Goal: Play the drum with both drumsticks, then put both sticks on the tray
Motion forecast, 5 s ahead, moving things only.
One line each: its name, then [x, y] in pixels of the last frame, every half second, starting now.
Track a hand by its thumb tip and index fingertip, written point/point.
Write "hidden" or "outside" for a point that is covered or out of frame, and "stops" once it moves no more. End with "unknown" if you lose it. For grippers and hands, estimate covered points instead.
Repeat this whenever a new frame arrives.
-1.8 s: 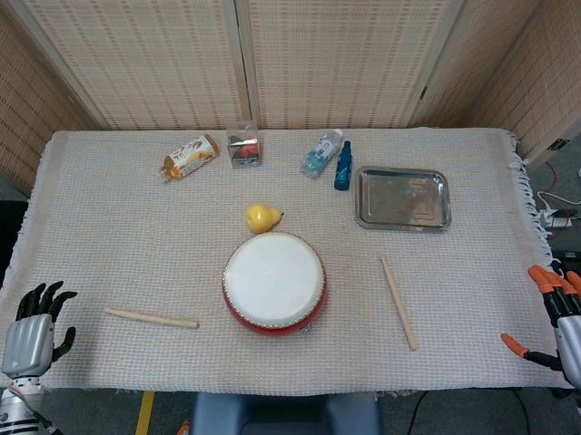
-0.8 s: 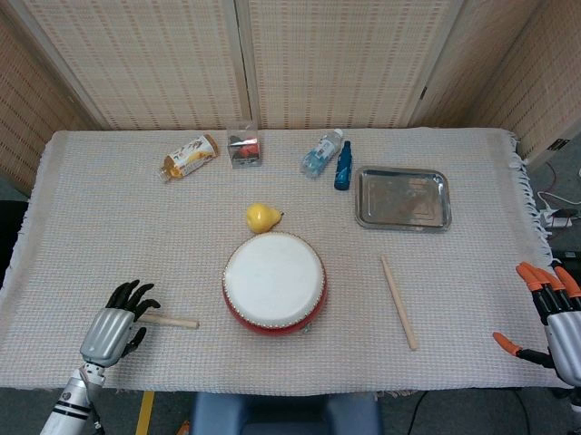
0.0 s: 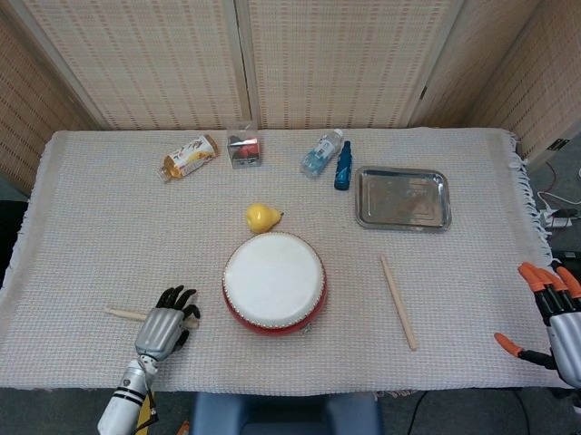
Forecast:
wooden drumstick: [152, 318] [151, 319] [152, 317] [172, 300] [166, 298] [154, 289] [147, 294] [167, 296] [173, 300] [177, 301] [179, 301]
left robot hand: [187, 331]/[199, 317] [185, 331]/[193, 323] [183, 329]/[192, 322] [186, 330]/[192, 324] [172, 323]/[173, 314] [153, 304]/[155, 282] [128, 301]/[147, 275] [124, 308]/[142, 282] [133, 314]/[136, 273] [125, 311]/[130, 278] [139, 309]/[150, 285]

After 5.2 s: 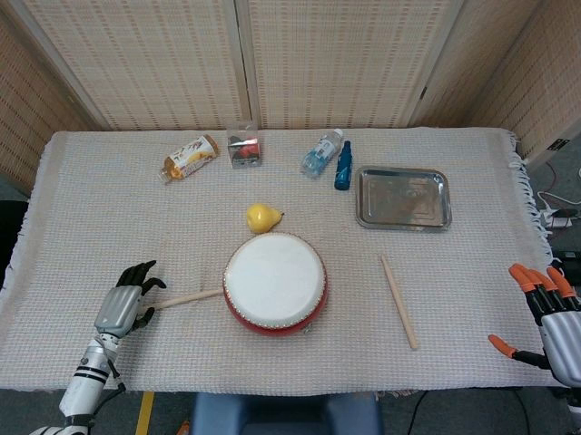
wooden drumstick: [179, 301] [179, 301] [179, 301] [163, 324] [150, 319] [150, 319] [149, 319] [150, 319] [152, 315] [150, 310] [146, 310]
left robot hand: [153, 308]/[165, 287] [155, 314]/[166, 293] [151, 312]/[160, 301] [135, 318]/[142, 313] [127, 323]/[139, 297] [152, 326]/[163, 311] [164, 328]/[174, 318] [165, 326]/[174, 319] [165, 325]/[173, 318] [154, 320]/[157, 309] [141, 315]/[154, 295]

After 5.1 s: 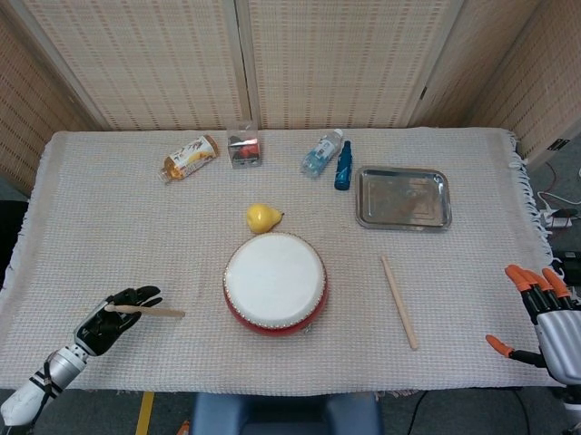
wooden drumstick: [145, 311] [136, 304] [149, 297] [160, 297] [156, 300] [158, 302] [159, 306] [159, 312] [165, 306] [167, 303] [166, 310]
left robot hand: [139, 314]/[154, 292] [137, 301]/[150, 284] [160, 297]/[169, 283] [172, 299]/[178, 287] [173, 302]/[173, 292] [180, 307]/[177, 297] [190, 313]/[179, 304] [198, 319]/[182, 311] [199, 322]/[181, 314] [197, 320]/[179, 313] [194, 322]/[177, 318]

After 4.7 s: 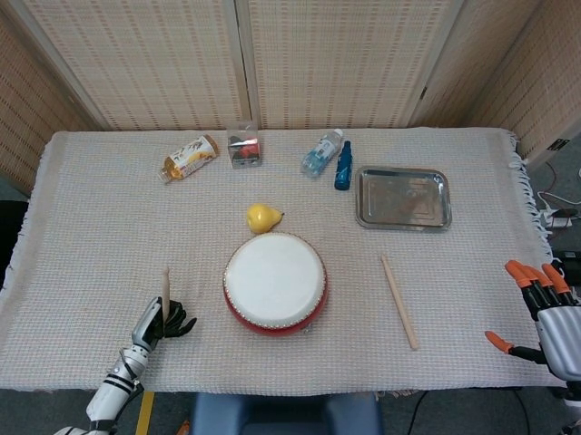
wooden drumstick: [166, 304] [165, 314] [140, 303] [122, 295] [118, 292] [121, 293] stops
wooden drumstick: [399, 302] [399, 302] [399, 302] [399, 302] [399, 302] [399, 302] [404, 299] [412, 295] [412, 295] [406, 297] [391, 300]
left robot hand: [196, 318]/[178, 313] [192, 325]/[177, 322] [161, 311]/[151, 302] [132, 300]/[129, 288] [118, 298]/[120, 284] [120, 299]/[123, 285] [123, 299]/[126, 287] stops
right robot hand: [486, 332]/[506, 265] [483, 333]/[503, 265] [467, 336]/[476, 269] [438, 337]/[439, 272] [406, 333]/[403, 273] [400, 329]/[397, 272] [412, 322]/[410, 267] [422, 303]/[419, 258] [409, 283]/[402, 253] [396, 285]/[386, 257] [373, 305]/[359, 277]

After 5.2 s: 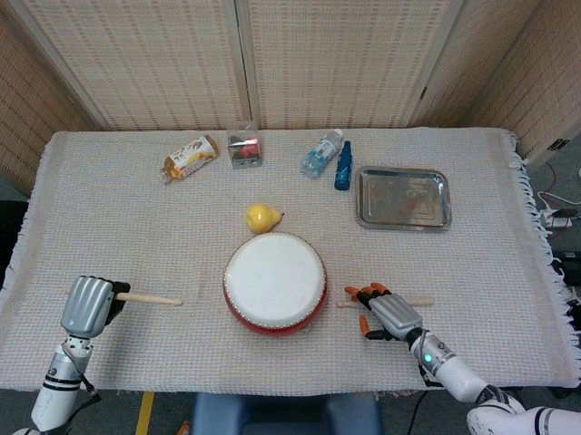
wooden drumstick: [385, 303] [385, 303] [385, 303] [385, 303] [386, 304] [383, 298] [388, 289] [406, 292] [397, 286] [399, 273] [404, 280]
right robot hand: [362, 316]/[346, 289] [361, 314]/[359, 290] [364, 313]/[362, 292] [367, 310]/[361, 297] [367, 309]/[363, 301] [367, 304]/[364, 294] [385, 288]/[388, 275] [410, 281]/[408, 271] [402, 277]/[396, 267] [407, 270]/[399, 243] [405, 284]/[396, 263]

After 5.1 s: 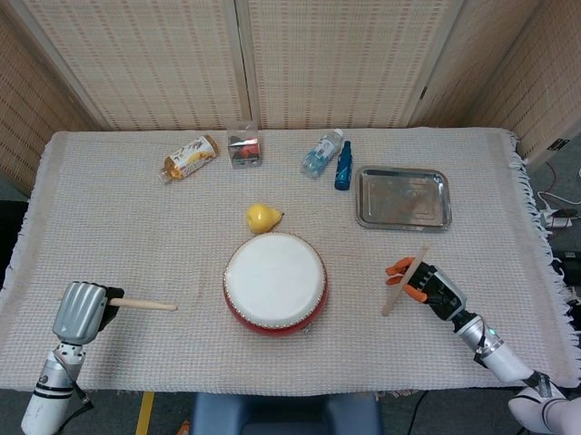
wooden drumstick: [118, 302] [116, 303] [117, 303] [118, 304] [117, 302] [122, 298] [143, 286] [169, 278] [167, 276] [182, 275] [185, 277]
wooden drumstick: [405, 281] [399, 282] [399, 283] [405, 286] [389, 286] [386, 285] [387, 266] [365, 248] [356, 259] [367, 269] [349, 256]
left robot hand: [118, 307]/[121, 295] [116, 308]/[119, 295] [119, 308]/[121, 295] [119, 308]/[121, 296] [118, 307]/[120, 295] [122, 303]/[125, 290] [140, 290]/[145, 278] [166, 281]/[171, 271] [165, 280]/[170, 270] [180, 279]/[184, 269] [182, 281]/[186, 271]
right robot hand: [405, 286]/[395, 267] [389, 302]/[379, 285] [381, 308]/[383, 295] [374, 313]/[396, 309] [370, 302]/[390, 309] [373, 295]/[394, 303] [382, 272]/[397, 279] [368, 253]/[382, 260] [361, 263]/[372, 268] [373, 271]/[381, 275] [355, 257]/[367, 262]

